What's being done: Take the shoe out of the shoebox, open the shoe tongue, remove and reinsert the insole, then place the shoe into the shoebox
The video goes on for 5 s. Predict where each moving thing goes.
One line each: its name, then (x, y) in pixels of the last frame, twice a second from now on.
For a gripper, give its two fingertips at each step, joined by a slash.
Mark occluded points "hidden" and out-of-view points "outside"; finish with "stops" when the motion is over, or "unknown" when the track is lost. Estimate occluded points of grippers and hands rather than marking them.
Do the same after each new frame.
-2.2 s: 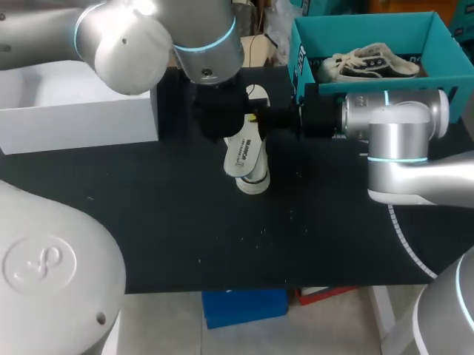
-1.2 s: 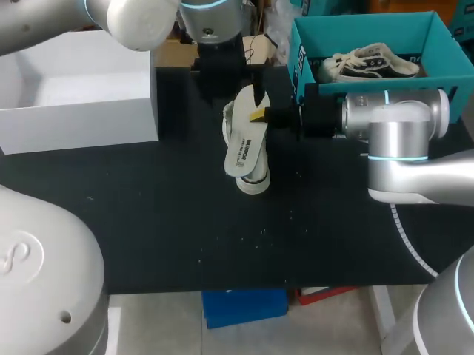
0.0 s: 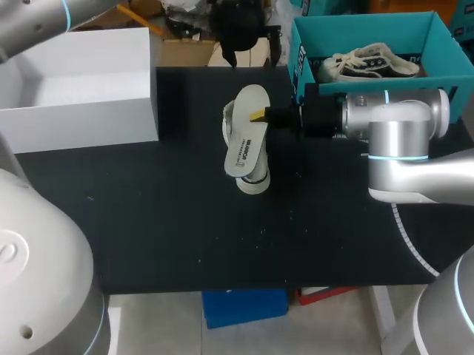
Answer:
robot's left gripper: (274, 66)/(240, 66) (281, 79)/(245, 79) (285, 109)/(246, 109) (281, 133)/(242, 133) (274, 148)/(234, 148) (263, 136)/(225, 145) (236, 127)/(207, 148) (226, 122)/(212, 152) (216, 121)/(221, 151) (215, 125)/(221, 154) (227, 124)/(230, 148)

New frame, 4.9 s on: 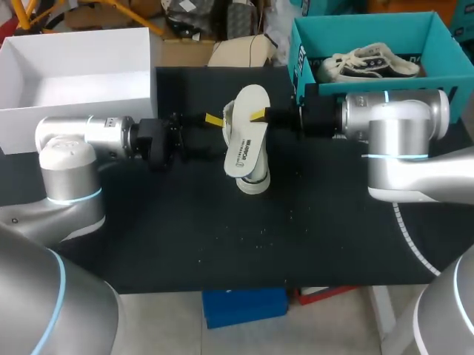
white insole with blue underside: (247, 131) (247, 131) (247, 131) (250, 130) (247, 146) (244, 159) (244, 163) (244, 166) (243, 168) (243, 170) (249, 167)
robot's left gripper: (223, 125)/(227, 150) (241, 124)/(242, 143) (246, 126)/(247, 137) (249, 132)/(249, 133) (246, 145)/(246, 147) (243, 159)/(243, 161) (243, 164)/(242, 166) (243, 165)/(243, 168) (245, 175)/(244, 177) (242, 169)/(241, 171) (252, 167)/(250, 169)
robot's right gripper: (249, 118)/(249, 120) (249, 118)/(249, 120) (249, 118)/(249, 120) (251, 109)/(251, 117) (280, 115)/(282, 137) (304, 123)/(314, 141) (313, 123)/(328, 140) (321, 144)/(342, 146) (324, 146)/(346, 147) stops

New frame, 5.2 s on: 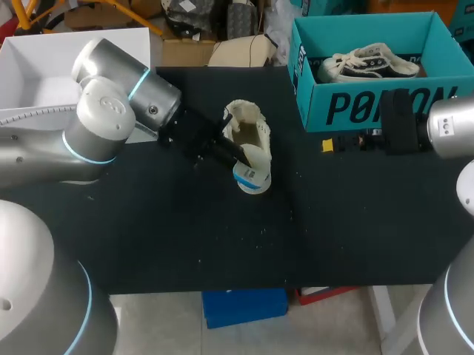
white insole with blue underside: (251, 166) (252, 163) (252, 160) (253, 158) (254, 161) (254, 162) (254, 160) (253, 158) (253, 154) stops
robot's left gripper: (251, 166)/(250, 168) (250, 164)/(249, 165) (254, 158)/(253, 159) (253, 153)/(251, 155) (260, 151)/(250, 159) (257, 164)/(248, 171) (249, 171)/(248, 172) (251, 161)/(250, 163) (252, 153)/(251, 154) (252, 159)/(250, 160) (260, 161)/(251, 166)

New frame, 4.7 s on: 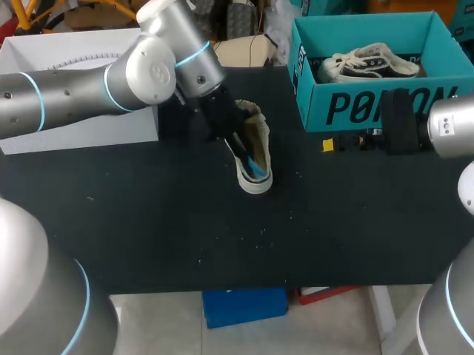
robot's left gripper: (254, 161)/(253, 162) (264, 154)/(245, 163) (256, 159)/(251, 161) (255, 174)/(255, 174) (256, 181)/(256, 181) (256, 156)/(256, 156) (221, 104)/(221, 104) (225, 89)/(225, 89) (245, 100)/(245, 100) (247, 118)/(247, 118) (257, 123)/(257, 123)

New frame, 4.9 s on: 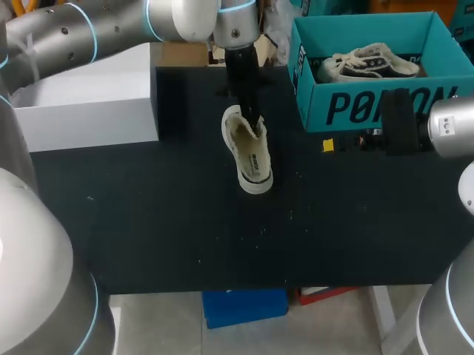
black and white canvas shoe: (248, 149) (248, 149) (248, 149) (248, 149) (248, 149) (248, 149) (248, 149) (248, 149) (248, 149) (246, 149) (236, 126)
white insole with blue underside: (250, 150) (250, 150) (250, 150) (250, 150) (250, 150) (250, 150) (250, 150) (250, 150) (250, 150) (247, 151) (236, 129)
robot's left gripper: (255, 127)/(255, 127) (233, 109)/(233, 109) (234, 119)/(234, 119) (247, 139)/(247, 139) (238, 121)/(238, 121) (243, 133)/(219, 137) (238, 142)/(211, 147) (237, 146)/(210, 150) (234, 152)/(222, 153) (230, 150)/(229, 150) (227, 120)/(226, 120)

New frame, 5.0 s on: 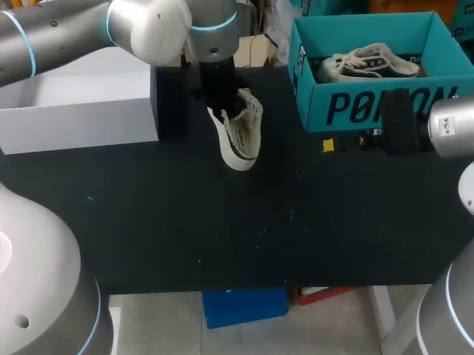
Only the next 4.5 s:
black and white canvas shoe: (236, 126) (232, 109) (228, 93) (218, 78) (185, 59) (132, 46) (93, 49) (79, 67) (76, 85) (76, 102)
white insole with blue underside: (236, 129) (233, 113) (229, 98) (226, 87) hidden hidden hidden hidden hidden hidden
robot's left gripper: (227, 120)/(226, 120) (221, 93)/(220, 93) (219, 91)/(218, 91) (213, 72)/(212, 72) (190, 58)/(189, 58) (143, 46)/(142, 47) (103, 50)/(103, 50) (85, 68)/(85, 69) (84, 88)/(83, 89) (89, 102)/(89, 103)

